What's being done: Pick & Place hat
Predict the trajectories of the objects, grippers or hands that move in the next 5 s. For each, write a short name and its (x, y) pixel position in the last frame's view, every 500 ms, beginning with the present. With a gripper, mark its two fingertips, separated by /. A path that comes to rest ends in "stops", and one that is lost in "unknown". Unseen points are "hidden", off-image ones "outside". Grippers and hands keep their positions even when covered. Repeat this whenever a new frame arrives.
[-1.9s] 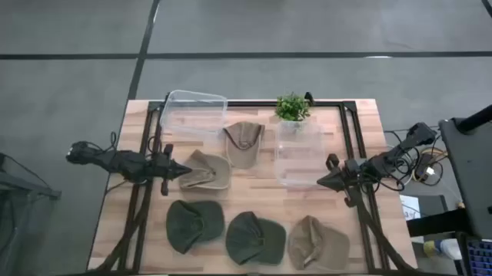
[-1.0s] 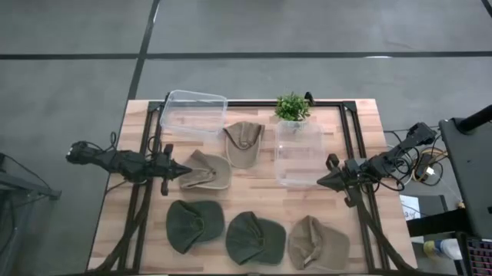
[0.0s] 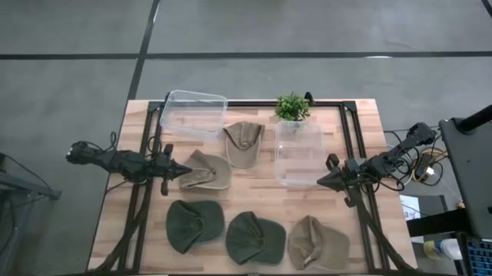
tan baseball cap: (318, 244) (318, 244) (318, 244) (318, 244) (318, 244) (318, 244) (318, 244) (317, 244) (317, 239) (307, 230) (292, 205)
robot's right gripper: (317, 183)/(317, 183) (322, 180)/(322, 180) (325, 196)/(325, 196) (319, 209)/(319, 209) (336, 226)/(336, 225) (339, 238)/(339, 228) (335, 238)/(335, 227) (329, 237)/(329, 236) (328, 234)/(328, 234) (328, 223)/(328, 223) (316, 206)/(316, 206)

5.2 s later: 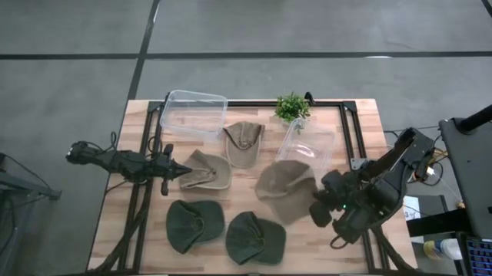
tan baseball cap: (287, 192) (292, 155) (296, 127) (300, 130) (307, 139) (309, 148) (307, 152) (304, 158) stops
robot's right gripper: (314, 194)/(314, 194) (314, 154)/(314, 153) (311, 140)/(312, 140) (312, 145)/(313, 145) (322, 154)/(322, 154) (321, 160)/(322, 160) (315, 158)/(324, 159) (295, 152)/(306, 150) (260, 145)/(268, 140) (243, 139)/(251, 136) (234, 135)/(244, 131)

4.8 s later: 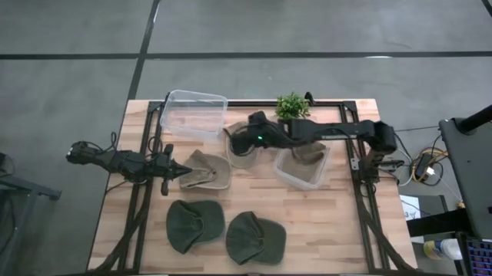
tan baseball cap: (244, 144) (244, 144) (244, 145) (244, 146) (242, 146) (240, 146) (241, 151) (245, 142) (261, 131) (282, 132) (301, 146)
robot's right gripper: (236, 137)/(245, 134) (236, 138)/(246, 134) (245, 141)/(255, 138) (253, 143)/(263, 140) (252, 148)/(262, 144) (251, 150)/(257, 147) (255, 148)/(255, 147) (259, 138)/(259, 138) (281, 126)/(281, 126) (297, 137)/(298, 137) (318, 151)/(318, 151)

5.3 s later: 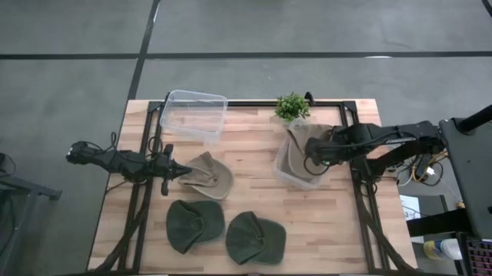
robot's left gripper: (191, 171)/(191, 171) (191, 171)/(191, 171) (191, 171)/(191, 171) (191, 171)/(191, 171) (191, 171)/(191, 171) (191, 171)/(191, 171) (191, 166)/(191, 166) (187, 163)/(187, 163) (190, 158)/(190, 159) (203, 165)/(204, 171) (204, 176)/(205, 184)
robot's right gripper: (324, 157)/(325, 157) (322, 158)/(323, 158) (312, 157)/(322, 158) (281, 143)/(290, 141) (253, 150)/(260, 143) (245, 168)/(251, 160) (244, 181)/(248, 171) (245, 184)/(248, 173) (246, 187)/(249, 176) (248, 187)/(251, 177) (252, 189)/(255, 180)

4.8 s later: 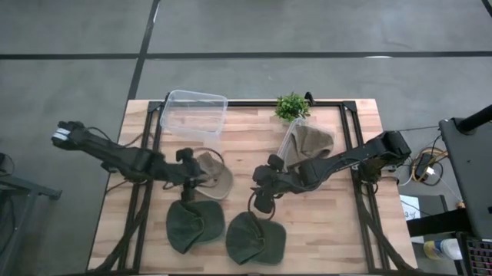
tan baseball cap: (206, 175) (206, 175) (206, 175) (206, 175) (212, 164) (217, 161) (218, 156) (216, 148) (216, 145) (218, 148) (220, 151)
robot's left gripper: (206, 173)/(206, 180) (203, 185)/(202, 192) (201, 187)/(200, 193) (204, 188)/(203, 190) (204, 182)/(204, 182) (208, 178)/(208, 178) (207, 167)/(207, 167) (205, 159)/(205, 160) (206, 160)/(206, 160) (208, 167)/(208, 167) (211, 169)/(211, 170)
robot's right gripper: (251, 189)/(255, 179) (252, 191)/(255, 181) (252, 191)/(255, 181) (252, 191)/(255, 181) (252, 191)/(255, 181) (247, 189)/(251, 179) (243, 168)/(248, 157) (244, 142)/(252, 131) (234, 133)/(243, 118) (236, 133)/(244, 123) (232, 141)/(239, 132)

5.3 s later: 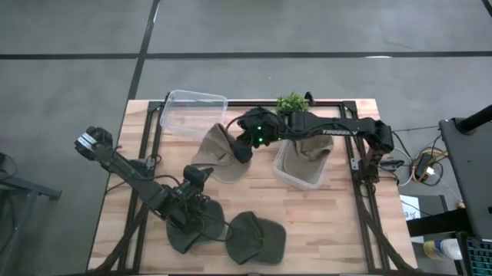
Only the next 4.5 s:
tan baseball cap: (221, 153) (223, 153) (228, 135) (239, 135) (249, 135) (260, 136) (282, 142) (301, 147) stops
robot's left gripper: (212, 170)/(212, 170) (212, 169)/(212, 170) (211, 169)/(211, 170) (211, 175)/(212, 176) (219, 218)/(219, 220) (208, 214)/(207, 216) (201, 192)/(201, 194) stops
robot's right gripper: (231, 146)/(236, 139) (235, 143)/(235, 143) (242, 128)/(242, 128) (257, 122)/(257, 122) (264, 125)/(264, 125) (282, 134)/(282, 134) (307, 136)/(308, 136) (317, 148)/(317, 148) (315, 152)/(317, 152) (306, 152)/(317, 149)

